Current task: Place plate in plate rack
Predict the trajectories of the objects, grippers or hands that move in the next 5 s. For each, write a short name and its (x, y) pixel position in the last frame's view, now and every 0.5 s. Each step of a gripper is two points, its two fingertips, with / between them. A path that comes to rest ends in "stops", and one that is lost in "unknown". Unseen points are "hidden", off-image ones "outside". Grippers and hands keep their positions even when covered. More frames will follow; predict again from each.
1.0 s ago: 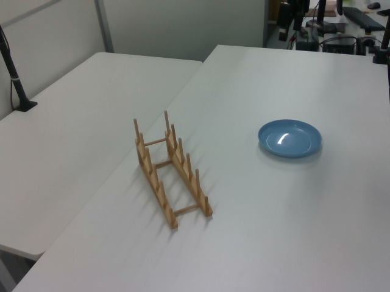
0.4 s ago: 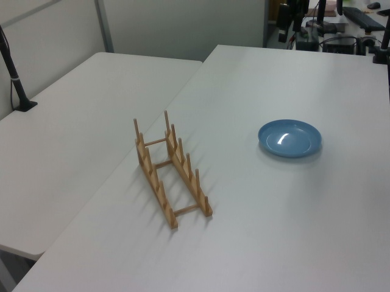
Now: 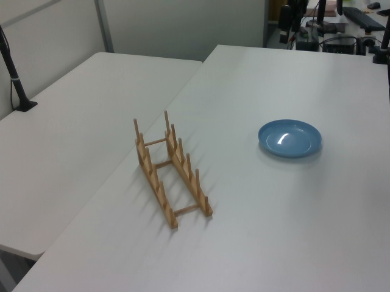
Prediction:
blue plate: (289, 139) (289, 139) (289, 139) (289, 139) (289, 139) (283, 138) (274, 130) (256, 98) (227, 68) (195, 66) (168, 85)
gripper: (294, 33)/(284, 43) (304, 43)/(301, 54) (302, 86)/(298, 98) (297, 111)/(293, 123) (296, 120)/(293, 127) (289, 121)/(288, 122) (283, 111)/(283, 112) (269, 79)/(269, 79) (242, 41)/(241, 42) (219, 37)/(218, 38) (191, 61)/(190, 62)

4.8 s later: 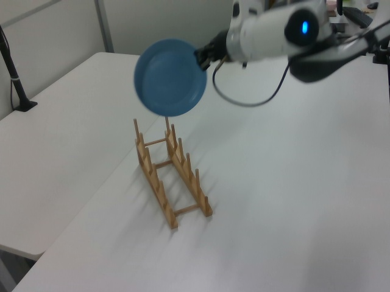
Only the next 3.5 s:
blue plate: (171, 77) (163, 96) (156, 115) (162, 128) (160, 133) stops
gripper: (199, 51)/(198, 52) (185, 68)/(184, 70) (183, 91)/(182, 92) (184, 99)/(182, 102) (193, 89)/(176, 108) (211, 73)/(187, 88) (255, 64)/(229, 74) (296, 43)/(270, 48)

